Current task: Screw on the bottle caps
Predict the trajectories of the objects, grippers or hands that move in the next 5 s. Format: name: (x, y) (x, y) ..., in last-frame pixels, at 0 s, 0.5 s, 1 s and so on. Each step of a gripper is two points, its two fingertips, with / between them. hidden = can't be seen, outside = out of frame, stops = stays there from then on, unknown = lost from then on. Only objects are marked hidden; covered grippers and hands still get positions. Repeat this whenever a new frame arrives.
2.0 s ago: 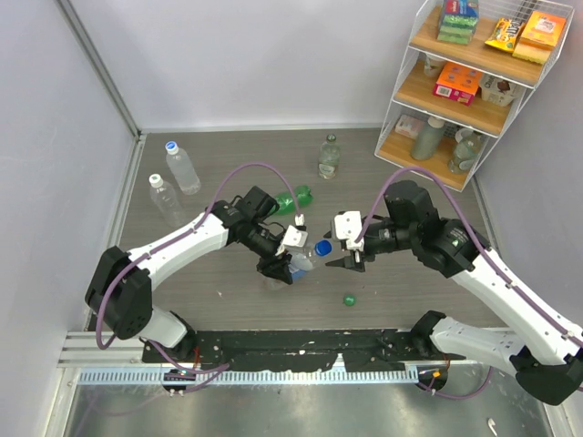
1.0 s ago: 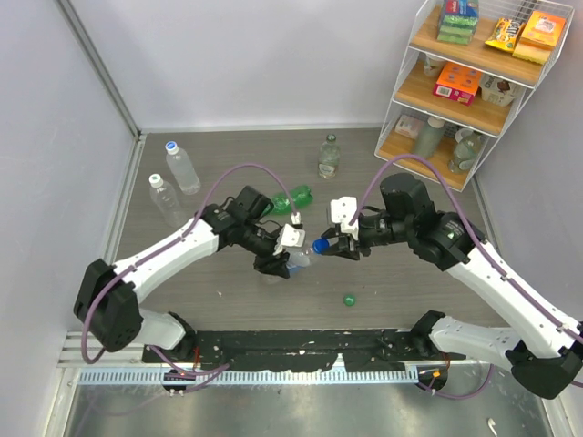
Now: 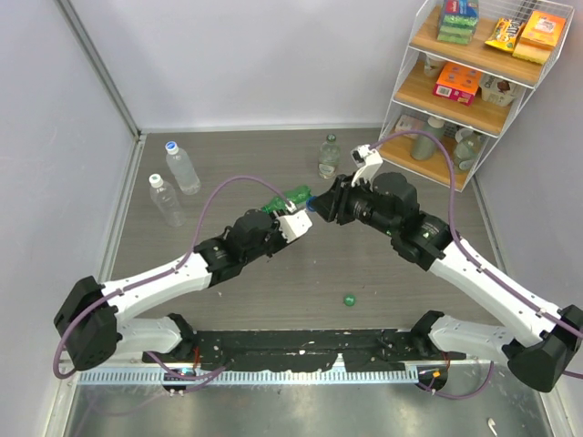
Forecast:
clear bottle with blue label: (282, 228) (289, 223) (292, 231) (292, 249) (292, 255) (292, 260) (291, 262) (291, 262) (290, 260) (285, 253) (292, 242)
blue bottle cap: (312, 204) (318, 200) (318, 208) (313, 225) (314, 235) (315, 244) (315, 248) (315, 248) (316, 246) (320, 238) (323, 223)
robot's left gripper: (283, 224)/(289, 234) (294, 223)/(300, 232) (299, 224)/(304, 233) (296, 254)/(294, 264) (293, 262)/(289, 272) (295, 268)/(291, 278) (294, 268)/(290, 278) (294, 268)/(291, 278) (292, 263)/(290, 273) (293, 247)/(296, 258) (287, 227)/(293, 235)
robot's right gripper: (310, 203)/(319, 201) (312, 204)/(325, 201) (307, 219)/(329, 206) (328, 265)/(334, 230) (327, 258)/(325, 221) (322, 259)/(315, 229) (322, 261)/(314, 236) (319, 258)/(314, 240) (318, 252)/(315, 238) (320, 244)/(322, 232) (318, 226)/(326, 220)

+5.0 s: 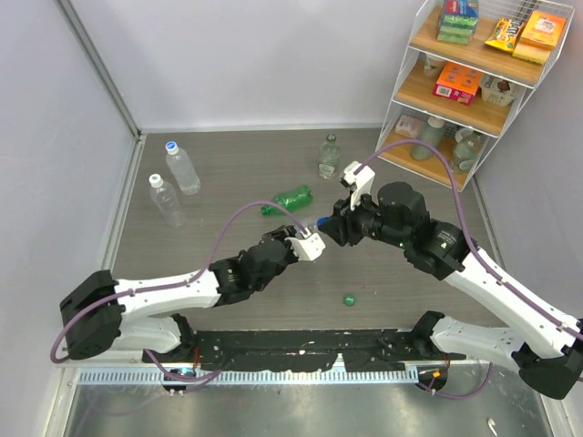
clear bottle with blue label: (291, 243) (299, 216) (301, 214) (291, 207) (281, 228) (279, 258) (282, 262) (284, 262) (286, 262) (282, 256) (279, 252)
blue bottle cap: (323, 224) (323, 200) (325, 198) (315, 185) (303, 209) (303, 241) (309, 241) (310, 240) (312, 241) (313, 240) (312, 236)
robot's left gripper: (287, 227)/(293, 236) (285, 212)/(292, 219) (288, 212)/(296, 218) (290, 205)/(298, 212) (286, 239)/(286, 249) (286, 263)/(282, 273) (288, 269)/(284, 278) (289, 270)/(285, 278) (290, 268)/(287, 277) (285, 259)/(286, 269) (283, 243)/(287, 253)
robot's right gripper: (318, 227)/(326, 220) (317, 200)/(327, 199) (320, 194)/(330, 194) (309, 209)/(332, 203) (324, 254)/(331, 215) (323, 257)/(315, 224) (320, 252)/(313, 223) (317, 255)/(309, 231) (315, 247)/(311, 235) (317, 248)/(315, 235) (312, 242)/(315, 231)

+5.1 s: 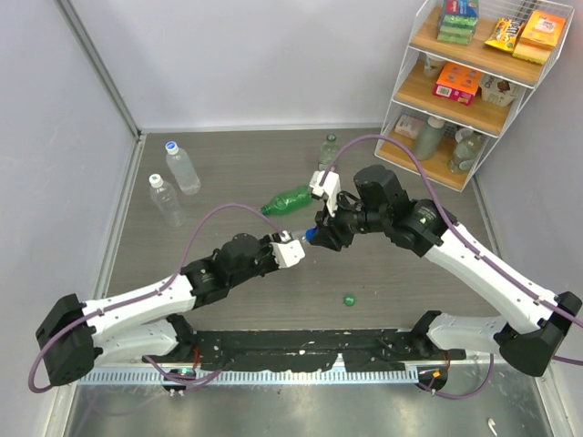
clear bottle with blue label: (278, 251) (288, 237) (295, 222) (301, 223) (287, 241) (290, 268) (289, 267) (289, 261) (286, 249) (289, 240) (292, 235)
blue bottle cap: (312, 235) (319, 224) (328, 208) (331, 205) (317, 226) (324, 264) (324, 262) (324, 254) (320, 239) (318, 225) (317, 214)
robot's left gripper: (282, 241)/(286, 251) (283, 225)/(289, 232) (286, 214)/(294, 219) (295, 215)/(302, 224) (290, 246)/(293, 256) (291, 269)/(289, 279) (291, 270)/(289, 280) (291, 268)/(290, 277) (288, 247)/(289, 257) (288, 237)/(293, 247) (291, 235)/(297, 243)
robot's right gripper: (311, 241)/(315, 230) (313, 225)/(322, 221) (322, 198)/(332, 200) (314, 195)/(341, 193) (322, 252)/(329, 215) (334, 276)/(327, 241) (328, 272)/(324, 245) (325, 264)/(324, 252) (320, 243)/(322, 232) (315, 224)/(322, 218) (310, 221)/(329, 209)

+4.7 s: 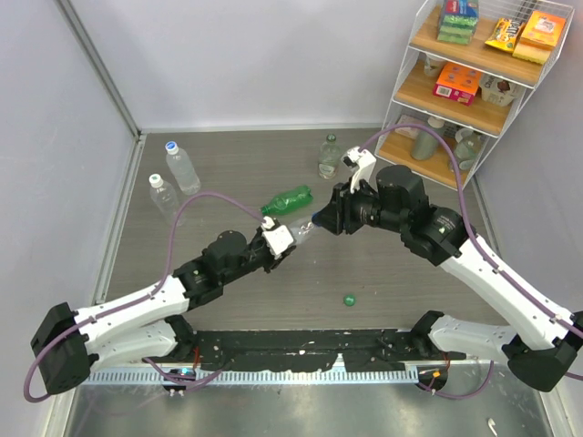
clear bottle with blue label: (291, 237) (292, 234) (295, 235) (296, 221) (276, 198) (246, 196) (216, 192) (212, 189) (219, 192) (252, 212) (264, 227)
blue bottle cap: (318, 219) (317, 210) (316, 208) (312, 196) (288, 175) (251, 173) (216, 171) (211, 168) (229, 180) (278, 217) (296, 241)
robot's left gripper: (290, 236)/(296, 245) (293, 234)/(300, 243) (294, 230)/(307, 246) (262, 217)/(292, 234) (225, 246)/(254, 247) (215, 262)/(245, 260) (215, 264)/(245, 262) (214, 265)/(244, 263) (212, 265)/(242, 263) (208, 264)/(239, 261) (237, 248)/(268, 260)
robot's right gripper: (315, 218)/(323, 213) (310, 218)/(329, 204) (310, 211)/(317, 206) (310, 204)/(319, 198) (282, 181)/(290, 173) (221, 182)/(226, 172) (211, 177)/(217, 168) (206, 172)/(211, 163) (203, 177)/(215, 159) (204, 177)/(218, 156) (290, 174)/(316, 159)

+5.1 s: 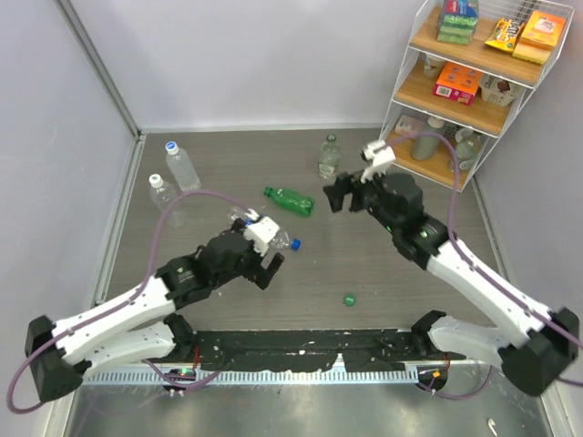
clear bottle with blue label: (263, 229) (251, 227) (240, 225) (231, 223) (226, 221) (222, 219) stops
blue bottle cap: (295, 244) (278, 247) (260, 251) (246, 253) (235, 253) (224, 253) hidden (217, 253) hidden hidden (217, 253)
green plastic bottle: (291, 201) (291, 201) (291, 201) (291, 201) (291, 201) (291, 201) (291, 201) (290, 202) (289, 208) (285, 218) (282, 225)
robot's left gripper: (253, 242)/(278, 266) (306, 230)/(310, 262) (295, 247)/(304, 270) (263, 251)/(282, 268) (234, 232)/(260, 241) (242, 218)/(267, 223) (220, 227)/(244, 224) (218, 235)/(244, 229) (264, 233)/(284, 237) (280, 228)/(299, 234) (287, 236)/(297, 243)
robot's right gripper: (325, 188)/(353, 178) (356, 210)/(387, 202) (360, 214)/(392, 207) (362, 215)/(394, 208) (364, 215)/(398, 208) (310, 214)/(335, 197) (276, 200)/(292, 182) (278, 208)/(288, 196) (281, 190)/(295, 186) (275, 205)/(285, 202) (275, 217)/(286, 211)

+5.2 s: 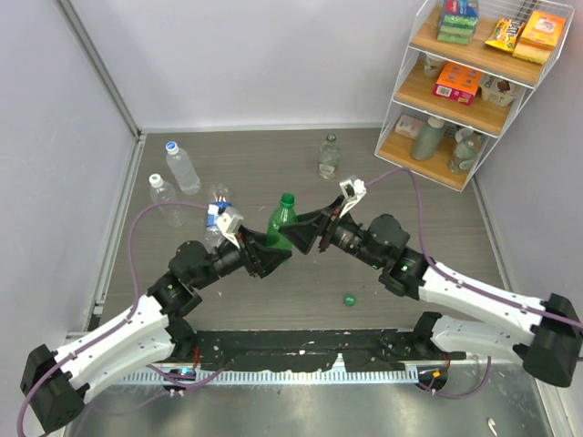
green plastic bottle: (281, 228) (284, 238) (289, 247) (287, 250) (274, 256) (270, 258) (271, 259) (272, 259) (276, 262) (285, 267) (290, 267)
green bottle cap: (349, 300) (349, 300) (349, 300) (349, 300) (349, 300) (349, 300) (349, 300) (349, 300) hidden (325, 261) (322, 263)
robot's left gripper: (279, 238)/(289, 249) (281, 254)/(289, 270) (284, 242)/(298, 268) (294, 249)/(300, 262) (276, 253)/(284, 270) (271, 256)/(280, 271) (272, 257)/(281, 273) (272, 256)/(281, 273) (278, 257)/(285, 276) (290, 255)/(293, 276) (294, 258)/(295, 280)
robot's right gripper: (281, 227)/(295, 216) (286, 225)/(295, 217) (288, 227)/(293, 222) (295, 228)/(300, 224) (328, 242)/(352, 235) (338, 284)/(365, 280) (344, 301)/(360, 299) (345, 301)/(354, 300) (331, 265)/(339, 262) (325, 268)/(327, 260) (323, 266)/(324, 258)

